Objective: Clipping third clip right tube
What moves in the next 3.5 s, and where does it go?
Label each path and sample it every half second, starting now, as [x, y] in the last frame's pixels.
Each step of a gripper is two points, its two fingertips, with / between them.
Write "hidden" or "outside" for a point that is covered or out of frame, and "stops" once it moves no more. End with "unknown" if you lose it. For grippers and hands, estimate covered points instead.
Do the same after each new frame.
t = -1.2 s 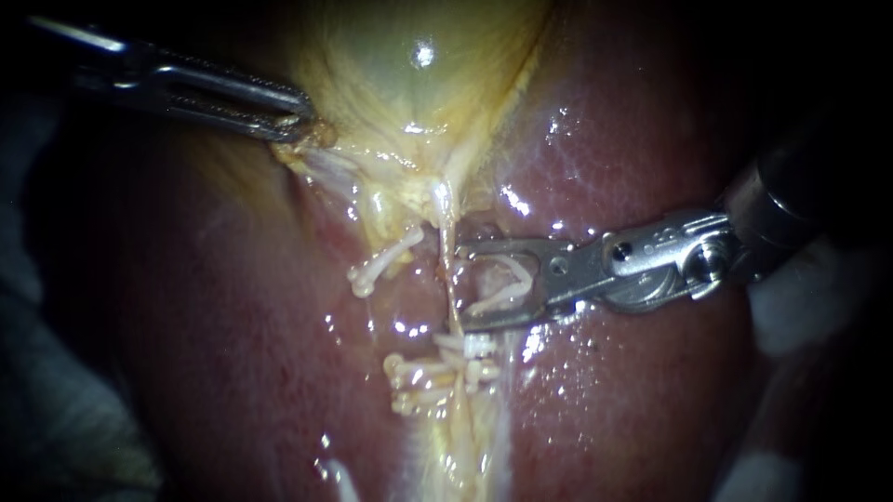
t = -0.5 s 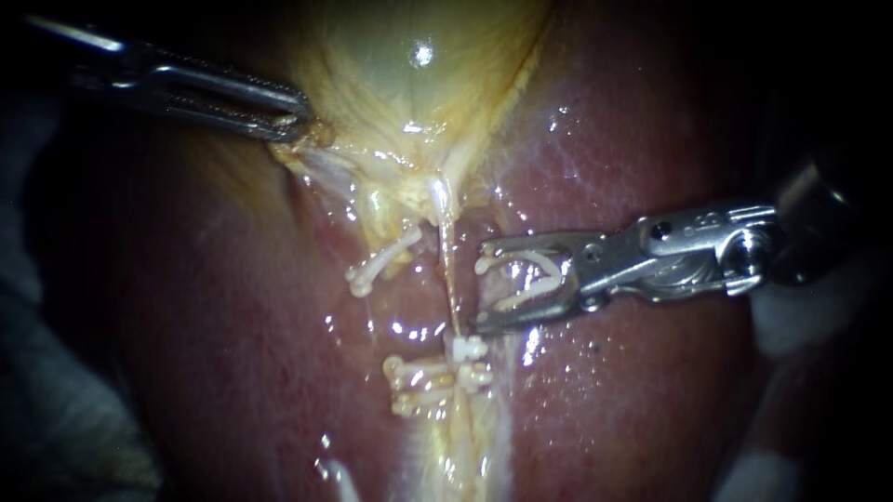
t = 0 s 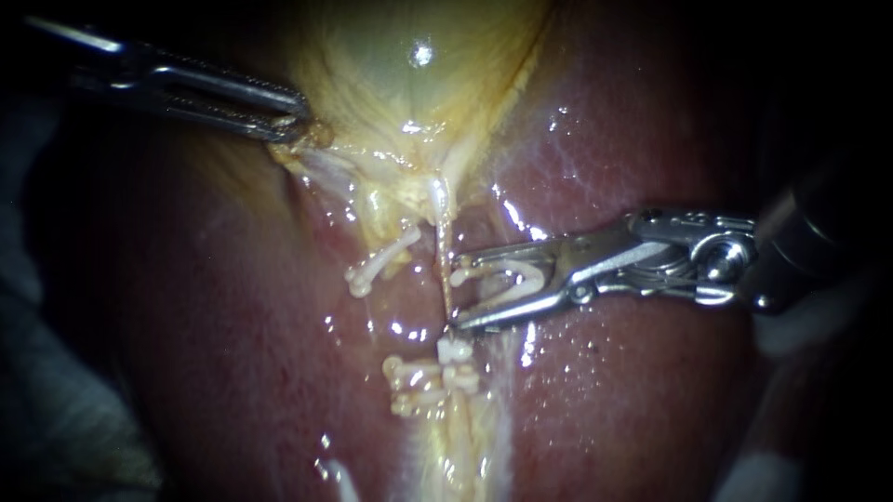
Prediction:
white polymer clip: [501, 287] [479, 278] [458, 269] [445, 262] [437, 256] [430, 250] [428, 243] [430, 237]
right gripper (clip applier): [455, 262]/[452, 323] [435, 254]/[430, 311] [414, 246]/[408, 299] [400, 244]/[395, 288] [390, 246]/[387, 279] [379, 247]/[380, 269] [377, 242]/[378, 259] [378, 236]/[380, 252]

